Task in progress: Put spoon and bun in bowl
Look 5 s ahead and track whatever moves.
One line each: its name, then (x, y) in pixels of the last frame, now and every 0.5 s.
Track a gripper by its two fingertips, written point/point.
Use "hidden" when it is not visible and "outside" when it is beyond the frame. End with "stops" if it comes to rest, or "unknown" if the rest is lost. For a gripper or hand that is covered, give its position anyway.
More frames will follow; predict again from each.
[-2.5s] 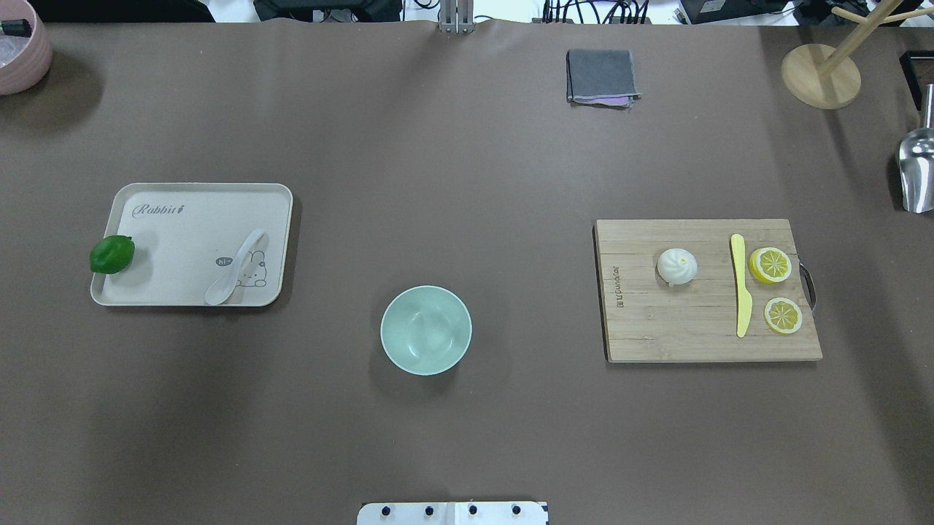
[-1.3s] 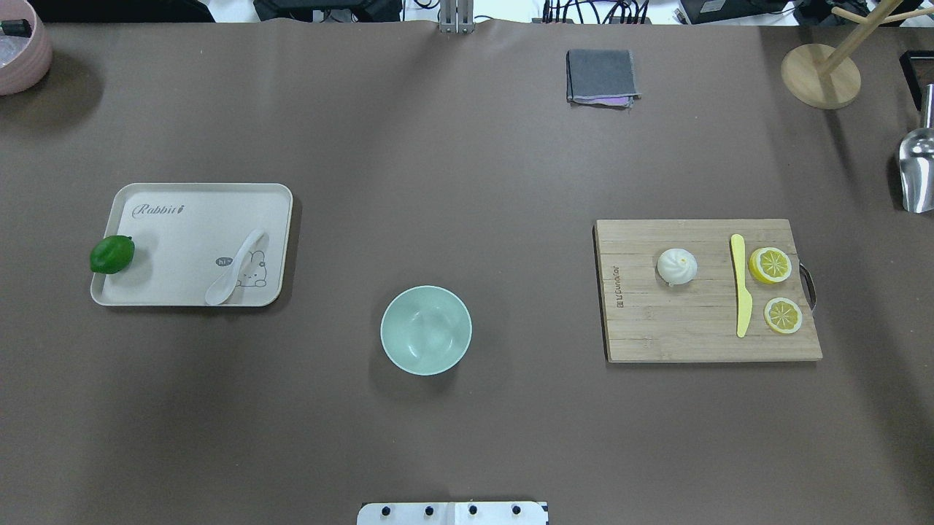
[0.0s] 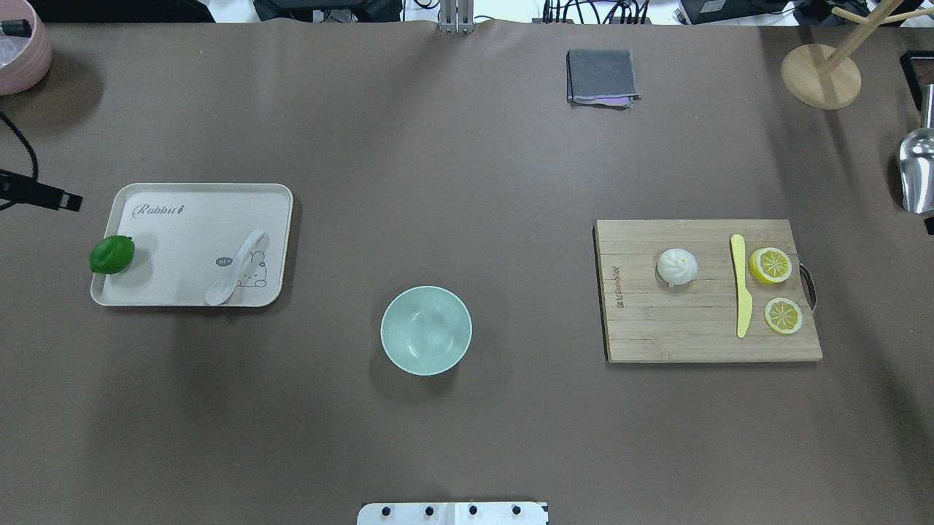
white ceramic spoon: (233, 270) (233, 270) (234, 270) (238, 271) (241, 272) (243, 272) (273, 263) (319, 250) (398, 299) (422, 317) (429, 316)
robot's left gripper: (27, 187)/(74, 203) (157, 224)/(204, 232) (206, 247)/(248, 254) (225, 259)/(256, 265) (232, 262)/(254, 266) (239, 262)/(249, 264) (258, 249)/(268, 251) (318, 243)/(328, 242) (399, 291)/(409, 290) (416, 315)/(428, 314) (390, 306)/(438, 303)
robot's right gripper: (933, 227)/outside (814, 233)/(871, 235) (787, 238)/(845, 241) (786, 238)/(843, 241) (785, 237)/(842, 239) (784, 236)/(842, 239) (783, 235)/(840, 238) (782, 234)/(839, 237) (781, 233)/(838, 236) stops

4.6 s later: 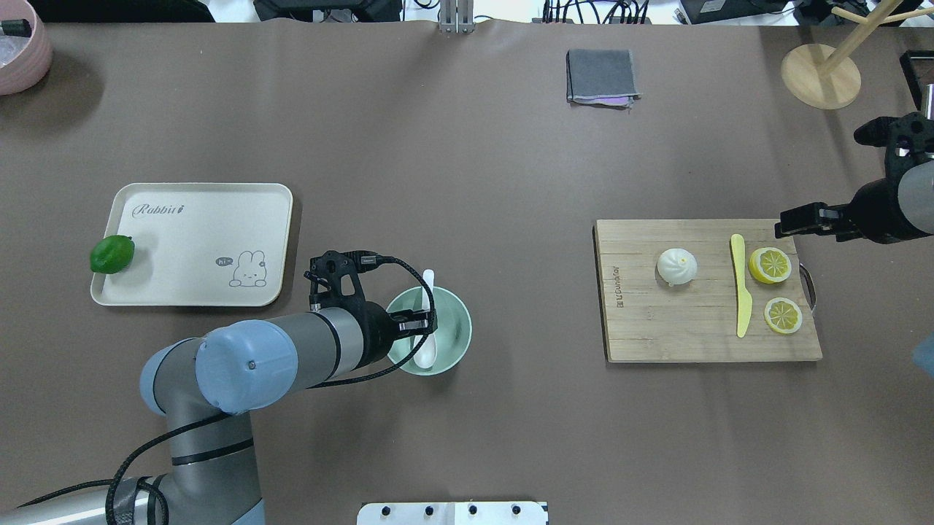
white steamed bun: (676, 265) (676, 265) (676, 265) (676, 265) (676, 266) (674, 268) hidden hidden hidden hidden (407, 346)
robot's left gripper: (413, 316)/(431, 314) (373, 288)/(424, 287) (186, 211)/(234, 224) (48, 183)/(93, 204) (37, 181)/(81, 203) (37, 182)/(82, 203) (38, 182)/(83, 203) (42, 182)/(87, 202) (47, 180)/(91, 200) (48, 180)/(93, 199) (42, 185)/(86, 204)
robot's right gripper: (779, 231)/(836, 234) (771, 227)/(827, 229) (731, 228)/(789, 226) (680, 247)/(732, 245) (663, 263)/(706, 260) (662, 275)/(681, 275) (613, 261)/(629, 262) (505, 278)/(515, 279) (437, 307)/(446, 308) (404, 317)/(433, 321) (409, 278)/(472, 289)

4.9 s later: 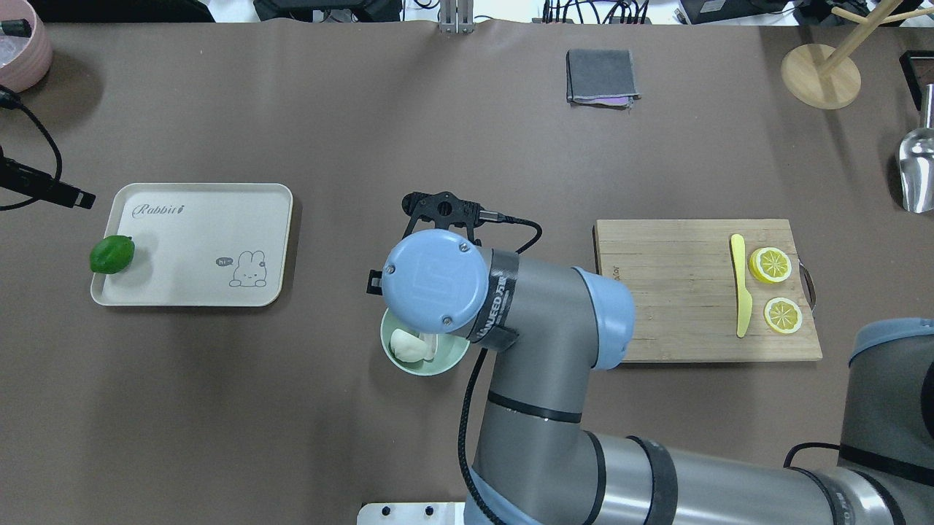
robot's left gripper: (45, 183)/(89, 202) (4, 204)/(50, 224) outside outside outside outside outside outside outside stops
robot's right gripper: (402, 288)/(462, 298) (506, 219)/(568, 227) (661, 168)/(724, 161) (869, 168)/(933, 150) outside outside outside outside outside outside outside

